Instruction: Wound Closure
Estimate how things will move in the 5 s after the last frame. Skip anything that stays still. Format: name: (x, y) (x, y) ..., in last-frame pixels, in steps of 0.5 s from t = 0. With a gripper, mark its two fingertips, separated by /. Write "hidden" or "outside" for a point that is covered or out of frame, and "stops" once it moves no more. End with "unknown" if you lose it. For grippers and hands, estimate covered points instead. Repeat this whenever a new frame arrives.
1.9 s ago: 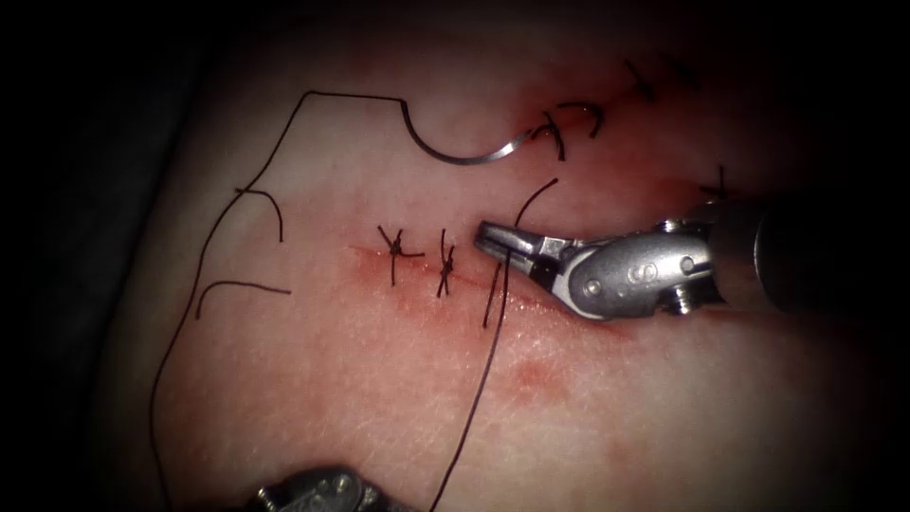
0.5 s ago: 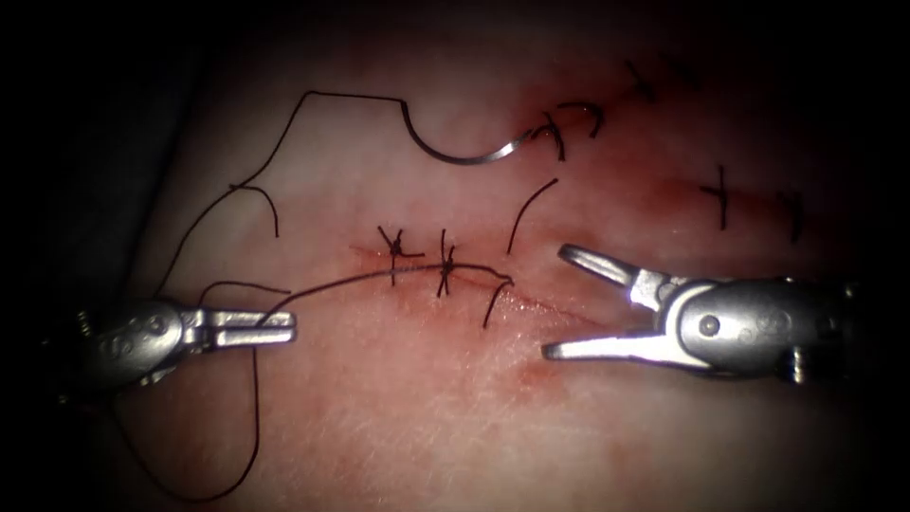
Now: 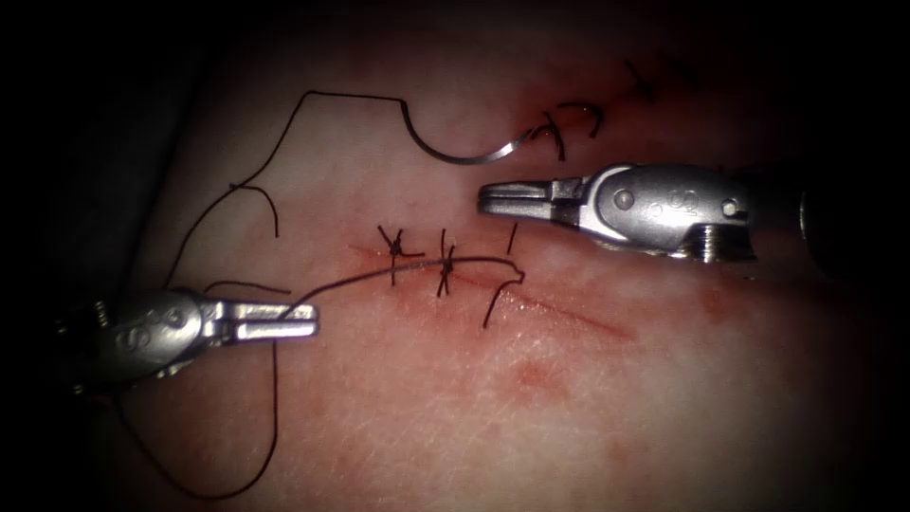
black suture thread: (310, 292) (324, 279) (333, 270) (333, 270) (327, 286) (327, 293) (324, 292) (321, 282) (328, 273) (329, 273) (324, 280)
left gripper: (317, 311)/(317, 329) (357, 240)/(357, 255) (421, 206)/(424, 219) (481, 230)/(482, 243) (488, 306)/(491, 317) (486, 349)/(489, 363) (453, 333)/(456, 349) (436, 257)/(437, 275) (451, 223)/(451, 238) (458, 243)/(457, 255) (471, 293)/(470, 304)
right gripper: (481, 191)/(479, 206) (425, 265)/(427, 280) (418, 294)/(421, 310) (409, 269)/(409, 284) (413, 198)/(402, 238) (442, 196)/(419, 270) (454, 232)/(432, 301) (434, 260)/(419, 335) (417, 282)/(419, 363) (418, 265)/(419, 343) (446, 230)/(425, 293)

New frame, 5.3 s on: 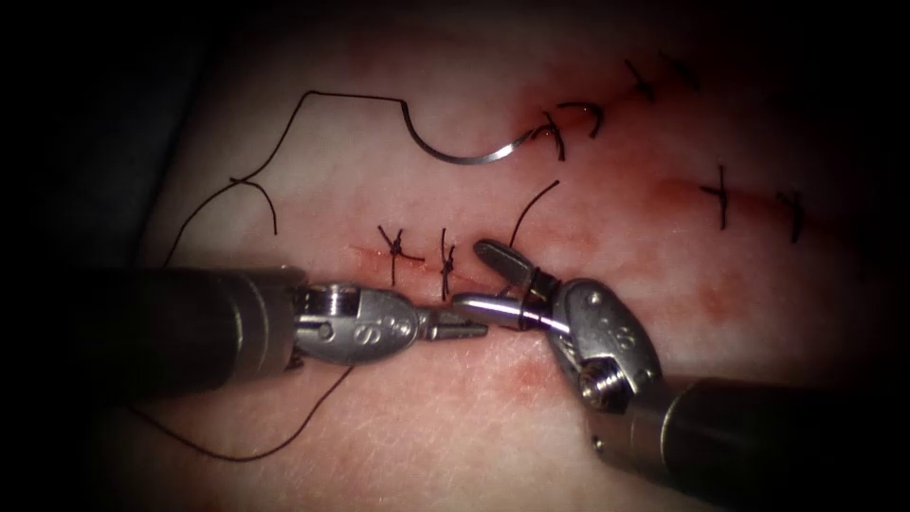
black suture thread: (324, 284) (337, 281) (351, 277) (364, 273) (363, 274) (361, 276) (361, 252) (361, 228) (364, 227) stops
left gripper: (488, 323)/(486, 333) (511, 301)/(510, 311) (534, 279)/(533, 290) (557, 257)/(556, 269) (540, 250)/(540, 262) (523, 243)/(523, 256) (522, 156)/(521, 169) (520, 68)/(519, 81) (523, 49)/(523, 62) (527, 31)/(526, 42) (517, 28)/(517, 40)
right gripper: (476, 246)/(454, 302) (501, 227)/(473, 273) (526, 208)/(493, 245) (550, 189)/(513, 216) (530, 205)/(508, 223) (510, 220)/(502, 229) (500, 275)/(491, 283) (491, 330)/(481, 337) (478, 365)/(467, 372) (465, 400)/(453, 407) (455, 431)/(443, 438)

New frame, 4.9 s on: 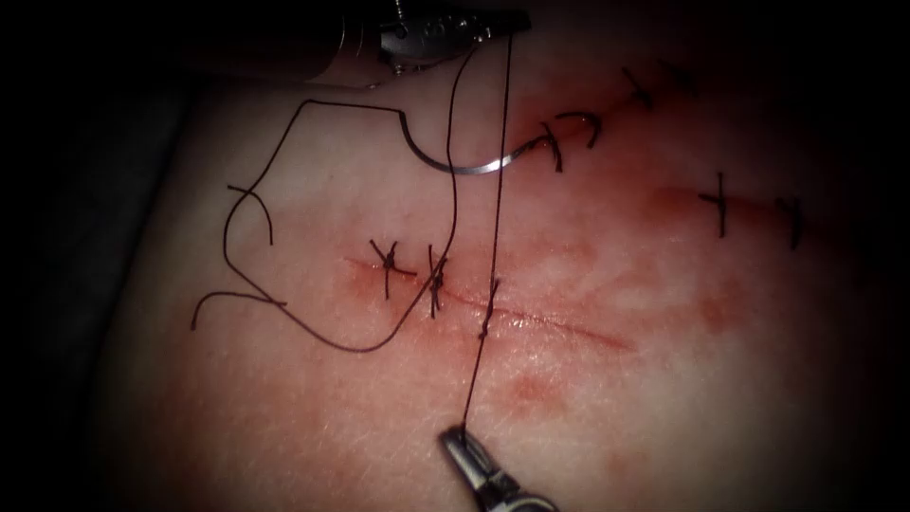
black suture thread: (370, 225) (371, 240) (372, 256) (370, 262) (367, 266) (365, 269) (364, 270) (364, 270) (364, 272) (364, 275) (369, 267)
left gripper: (529, 16)/(529, 27) (468, 78)/(468, 91) (406, 141)/(406, 155) (398, 198)/(398, 211) (403, 253)/(402, 266) (408, 309)/(407, 320) (424, 311)/(422, 323) (425, 317)/(422, 329) (423, 331)/(420, 344) (418, 339)/(415, 353) (405, 365)/(402, 379)
right gripper: (455, 428)/(442, 435) (457, 440)/(446, 447) (459, 453)/(450, 458) (428, 410)/(421, 418) (388, 353)/(384, 365) (349, 296)/(347, 312) (398, 377)/(406, 390) (383, 403)/(429, 452) (379, 419)/(437, 471) (411, 459)/(432, 477) (447, 428)/(457, 440)

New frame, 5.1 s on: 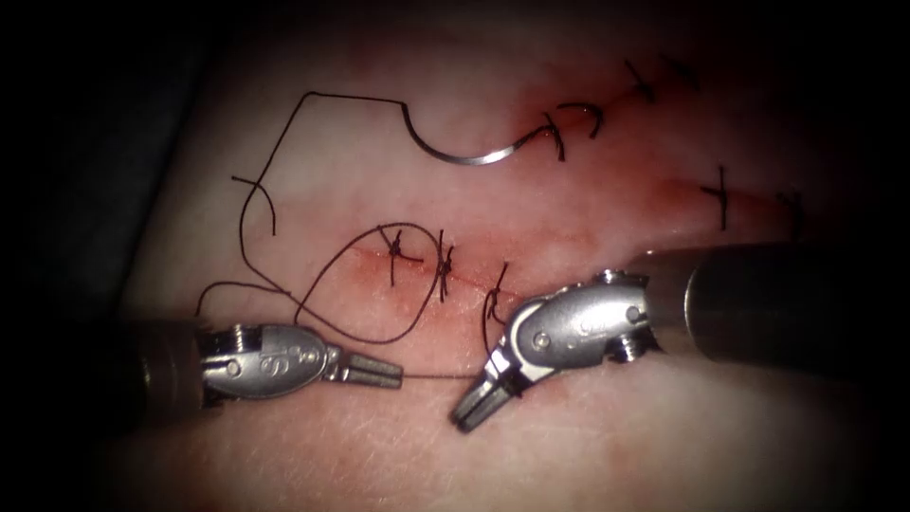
black suture thread: (370, 265) (370, 265) (368, 285) (367, 305) (367, 297) (368, 271) (369, 244) (373, 237) (379, 233) stops
left gripper: (402, 371)/(400, 385) (411, 431)/(408, 445) outside outside outside outside (392, 346)/(388, 366) (390, 302)/(385, 323) (417, 244)/(413, 262) (465, 238)/(461, 251) (482, 280)/(477, 291)
right gripper: (454, 418)/(464, 431) (481, 329)/(491, 340) (491, 281)/(500, 293) (502, 233)/(510, 245) (505, 210)/(511, 224) (503, 204)/(507, 220) (501, 199)/(503, 217) (411, 265)/(416, 280) (385, 320)/(390, 334) (409, 282)/(410, 297) (422, 241)/(415, 254)

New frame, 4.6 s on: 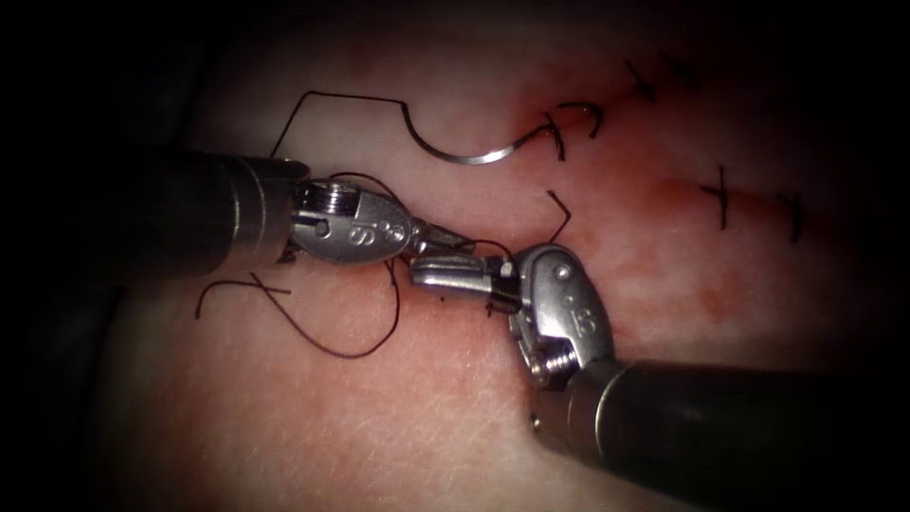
black suture thread: (384, 230) (384, 235) (387, 235) (389, 235) (398, 236) (396, 235) (394, 234) (392, 238) (390, 249) stops
left gripper: (475, 243)/(471, 256) (483, 289)/(479, 300) (502, 287)/(498, 300) (514, 278)/(510, 292) (519, 269)/(515, 285) (499, 251)/(495, 266) (479, 233)/(474, 246) (457, 241)/(453, 255) (434, 290)/(429, 307) (431, 276)/(428, 292) (439, 286)/(437, 302)
right gripper: (414, 265)/(412, 279) (424, 235)/(415, 247) (501, 203)/(483, 213) (532, 224)/(492, 245) (553, 235)/(504, 266) (520, 244)/(477, 289) (486, 252)/(450, 312) (472, 252)/(442, 320) (485, 238)/(462, 307) (496, 252)/(471, 326) (449, 324)/(438, 361)

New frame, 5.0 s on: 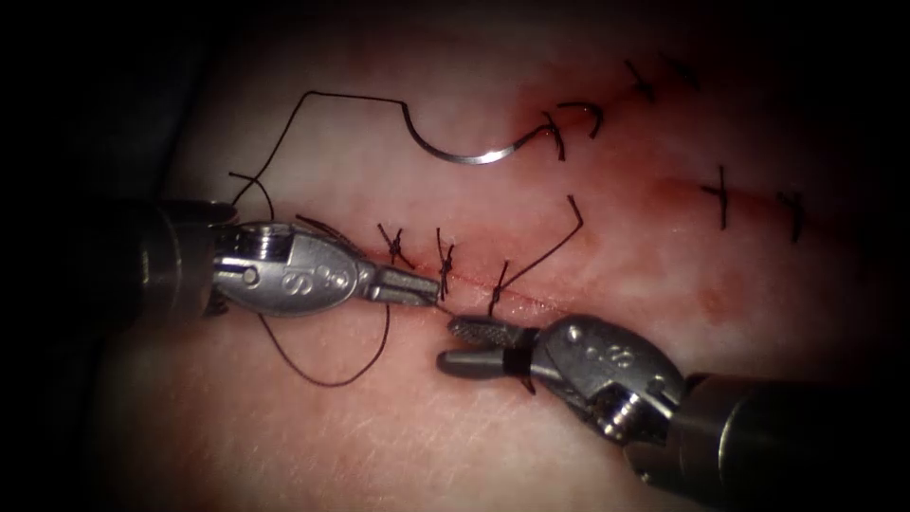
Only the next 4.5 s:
left gripper: (439, 286)/(437, 302) (438, 235)/(417, 341) (378, 218)/(375, 311) (379, 227)/(379, 253) (361, 248)/(361, 262) (357, 284)/(357, 300) (415, 267)/(415, 284) (465, 224)/(463, 240) (485, 250)/(484, 266) (505, 276)/(505, 291)
right gripper: (449, 324)/(438, 361) (461, 330)/(456, 346) (485, 334)/(481, 347) (483, 340)/(478, 353) (503, 294)/(481, 373) (516, 247)/(497, 327) (473, 302)/(474, 318) (455, 317)/(455, 333) (504, 260)/(498, 273) (553, 202)/(540, 212)

